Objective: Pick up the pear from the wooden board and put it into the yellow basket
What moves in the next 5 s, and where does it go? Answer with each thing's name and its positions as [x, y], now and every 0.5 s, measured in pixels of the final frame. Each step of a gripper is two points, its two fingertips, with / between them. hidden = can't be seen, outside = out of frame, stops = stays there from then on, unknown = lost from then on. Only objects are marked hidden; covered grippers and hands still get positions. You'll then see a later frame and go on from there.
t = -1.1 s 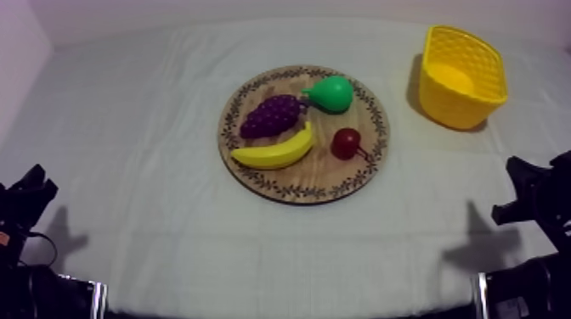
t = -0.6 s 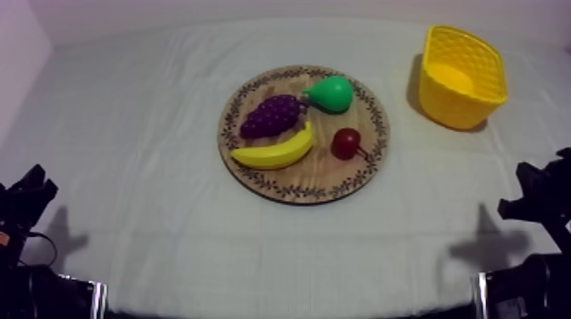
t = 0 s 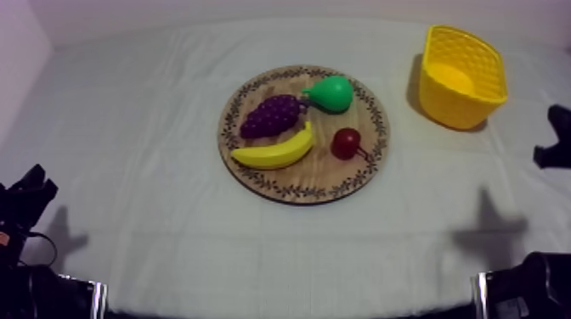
green toy pear: [331, 94] [331, 94] [331, 94] [331, 94] [331, 94] [331, 94] [331, 94] [331, 94] [338, 90] [354, 77] [449, 32]
robot's right gripper: [555, 102]/[555, 102] outside outside [376, 9]/[377, 9] [353, 52]/[354, 51] [339, 85]/[369, 41] [323, 93]/[352, 51] [313, 110]/[339, 70] [315, 114]/[334, 84] [337, 100]/[356, 70] [442, 46]/[468, 17]

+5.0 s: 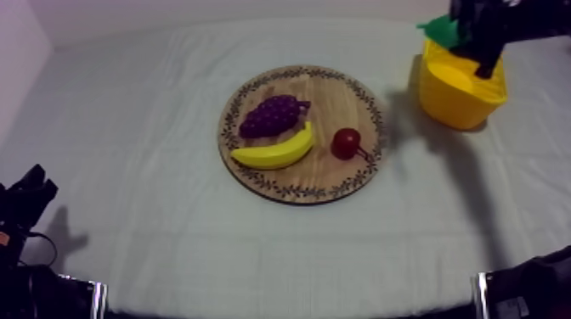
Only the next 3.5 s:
green toy pear: [449, 32] [490, 26] [473, 45] [462, 76] [457, 78] [456, 91] stops
robot's right gripper: [442, 46]/[468, 17] [474, 37]/[503, 17] [452, 58]/[479, 40] [446, 75]/[477, 55] [469, 59]/[475, 56] [491, 70]/[492, 70] [494, 132]/[494, 132] [505, 165]/[505, 165]

